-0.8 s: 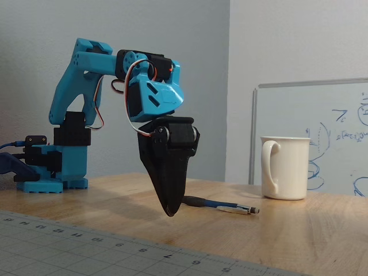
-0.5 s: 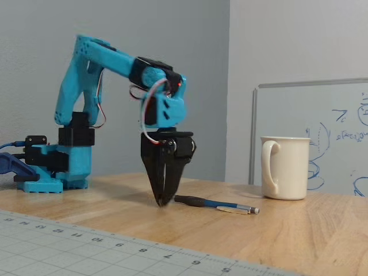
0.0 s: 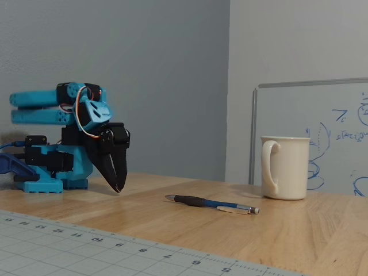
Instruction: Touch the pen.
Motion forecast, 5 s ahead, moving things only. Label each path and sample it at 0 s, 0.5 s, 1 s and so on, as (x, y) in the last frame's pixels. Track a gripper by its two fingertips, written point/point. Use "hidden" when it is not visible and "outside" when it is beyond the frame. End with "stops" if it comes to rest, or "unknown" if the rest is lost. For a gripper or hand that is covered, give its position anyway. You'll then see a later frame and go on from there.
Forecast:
black gripper: (118, 192)/(120, 191) (121, 191)/(123, 189) (124, 189)/(127, 187) (128, 178)/(131, 177) (137, 166)/(139, 164) (167, 157)/(169, 155) (204, 189)/(207, 187) (212, 203)/(215, 201) (217, 200)/(220, 197) (217, 204)/(220, 201) (217, 206)/(220, 203)

